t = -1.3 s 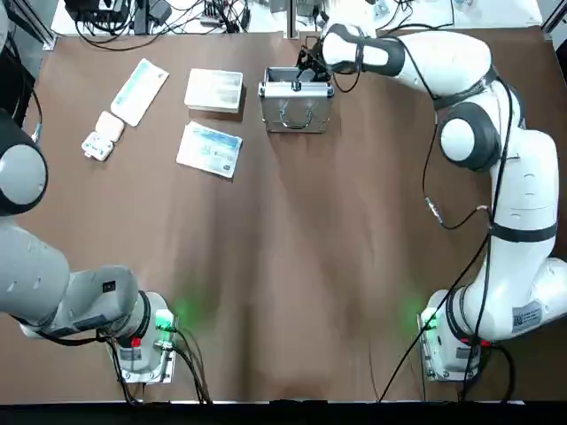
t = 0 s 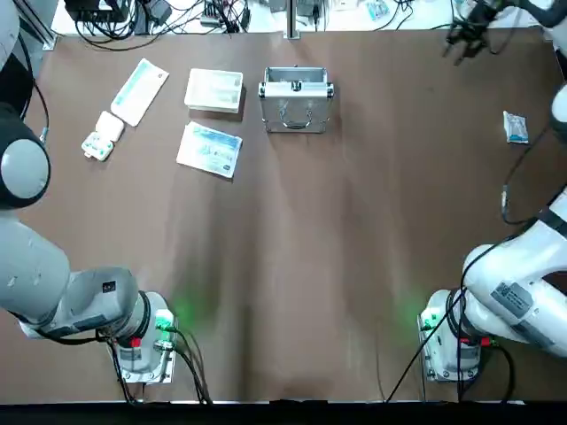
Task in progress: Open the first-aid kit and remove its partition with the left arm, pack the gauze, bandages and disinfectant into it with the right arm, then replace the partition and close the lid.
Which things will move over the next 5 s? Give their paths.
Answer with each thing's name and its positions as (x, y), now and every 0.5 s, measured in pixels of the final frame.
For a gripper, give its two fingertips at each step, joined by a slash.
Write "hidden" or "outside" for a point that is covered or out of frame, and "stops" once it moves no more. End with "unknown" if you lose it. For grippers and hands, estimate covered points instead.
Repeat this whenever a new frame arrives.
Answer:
right gripper: (444, 56)/(456, 65) (465, 80)/(479, 86) (486, 104)/(502, 107) (504, 124)/(522, 125) (506, 128)/(524, 126) (505, 126)/(523, 124) (506, 128)/(524, 125) (508, 130)/(525, 127) (509, 131)/(526, 127) stops

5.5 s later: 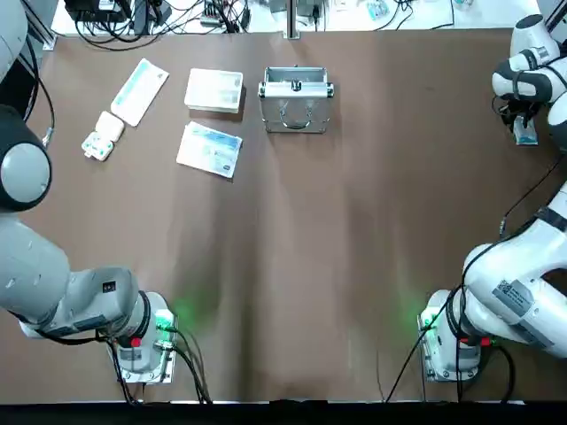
small blue-and-white packet: (525, 130) (530, 131) (529, 131) (511, 125) (468, 111) (404, 85) (344, 66) (320, 62) hidden hidden hidden
left gripper: outside outside outside outside (136, 24)/(164, 25) (148, 36)/(175, 37) (165, 53)/(189, 54) (180, 69)/(202, 69) (191, 82)/(212, 80) (195, 90)/(214, 89) (199, 97)/(214, 97)
right gripper: (511, 133)/(525, 128) (516, 134)/(527, 130) (518, 133)/(524, 131) (502, 124)/(507, 123) (463, 105)/(467, 104) (401, 75)/(405, 76) (343, 55)/(347, 56) (312, 61)/(315, 62) (296, 79)/(299, 81) (288, 85)/(295, 88) (282, 80)/(297, 88)

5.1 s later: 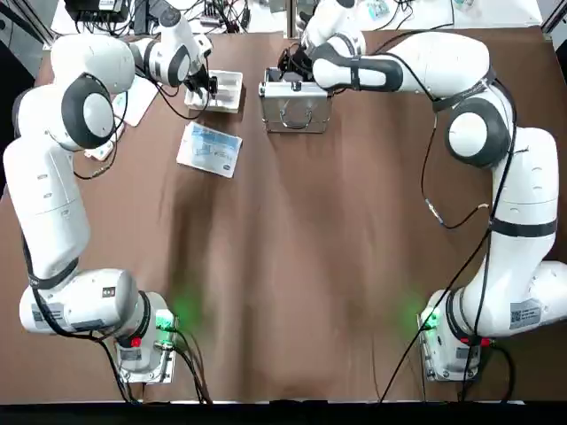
white plastic partition tray: (214, 90) (214, 90) (213, 89) (203, 67) (216, 52) (247, 55) (270, 59) (280, 62) (286, 62) (288, 61) (292, 68)
left gripper: (200, 98)/(214, 98) (205, 98)/(210, 98) (205, 96)/(209, 96) (196, 73)/(200, 73) (208, 59)/(212, 59) (237, 64)/(242, 63) (260, 71)/(265, 70) (271, 73)/(275, 72) (276, 73)/(281, 72) (278, 71)/(282, 70) (282, 78)/(286, 77)
right gripper: (280, 78)/(298, 88) (296, 44)/(317, 60) (364, 24)/(379, 19) (427, 12)/(443, 6) (445, 15)/(462, 8) (439, 12)/(462, 16) (457, 0)/(485, 7) outside (468, 8)/(499, 12) (470, 9)/(502, 14) (471, 5)/(502, 9)

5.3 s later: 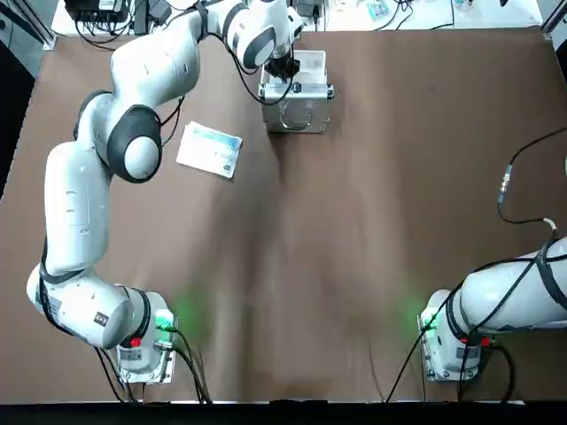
white plastic partition tray: (294, 73) (293, 76) (293, 78) (294, 80) (295, 83) stops
left gripper: (284, 83)/(289, 82) (284, 87)/(288, 86) (283, 88)/(288, 87) (284, 90)/(289, 90) (286, 93)/(290, 92) stops

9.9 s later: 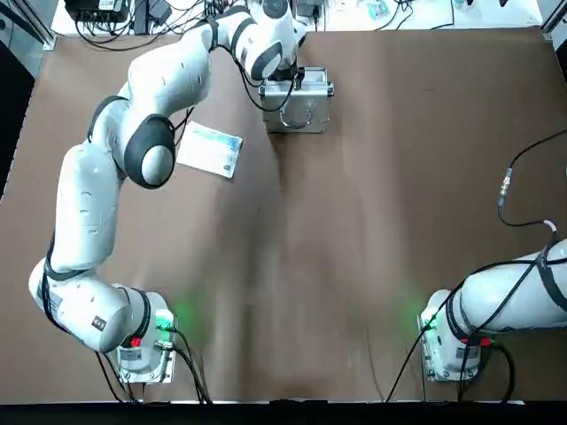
left gripper: (281, 90)/(298, 89) (274, 79)/(288, 76) (268, 67)/(278, 64) (269, 81)/(276, 76) (270, 94)/(274, 88) (280, 106)/(283, 100) (289, 119)/(292, 113) (292, 109)/(295, 104) (293, 96)/(296, 92) (292, 83)/(295, 79) (289, 75)/(292, 71)

